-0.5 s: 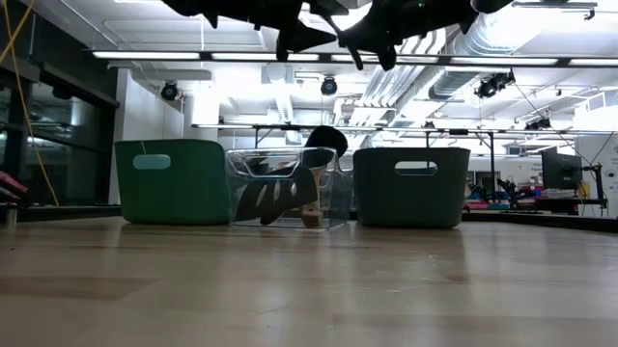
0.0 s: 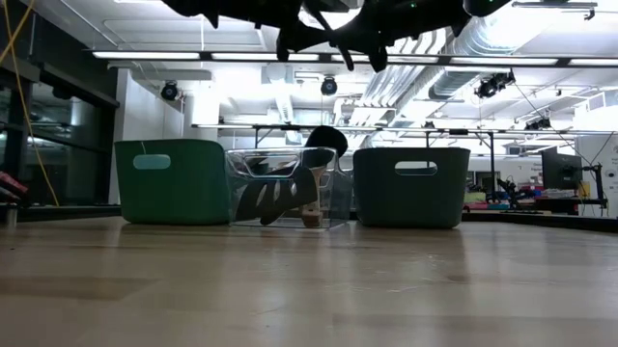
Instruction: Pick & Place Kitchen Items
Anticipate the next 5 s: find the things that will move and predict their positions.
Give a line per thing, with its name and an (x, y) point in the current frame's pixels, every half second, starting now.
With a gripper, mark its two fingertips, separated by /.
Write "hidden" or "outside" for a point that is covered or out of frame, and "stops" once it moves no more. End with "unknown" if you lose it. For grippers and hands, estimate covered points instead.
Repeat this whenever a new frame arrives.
slim gray utensil: (330, 32) (331, 34) (331, 35) (317, 68) (317, 105) (318, 142) (316, 161) (314, 173) (310, 187) (306, 197) (301, 203)
robot's left gripper: (336, 34)/(347, 11) (338, 30)/(344, 19) (339, 29)/(340, 28) (328, 64)/(329, 62) (317, 94)/(319, 93) (323, 125)/(324, 124) (322, 143)/(323, 142) (320, 151)/(321, 150) (315, 163)/(321, 160) (308, 165)/(315, 161) (305, 100)/(310, 96)
robot's right gripper: (331, 38)/(331, 41) (331, 38)/(331, 41) (332, 39)/(332, 43) (349, 49)/(352, 68) (368, 66)/(375, 82) (374, 75)/(381, 90) (376, 78)/(383, 92) (376, 79)/(384, 94) (376, 79)/(385, 94) (380, 84)/(388, 99) (387, 92)/(397, 106)

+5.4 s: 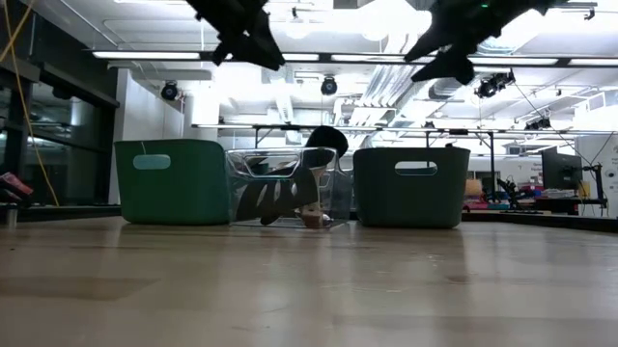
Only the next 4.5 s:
robot's left gripper: (280, 68)/(284, 65) (221, 54)/(223, 47) (193, 70)/(194, 62) (185, 68)/(184, 60) (170, 73)/(169, 66) (170, 90)/(171, 83) (171, 80)/(171, 75) (164, 78)/(159, 72) (159, 86)/(153, 80) (159, 87)/(153, 81)
robot's right gripper: (404, 61)/(410, 79) (426, 24)/(424, 54) (431, 44)/(429, 75) (449, 47)/(443, 79) (464, 71)/(460, 100) (471, 90)/(468, 117) stops

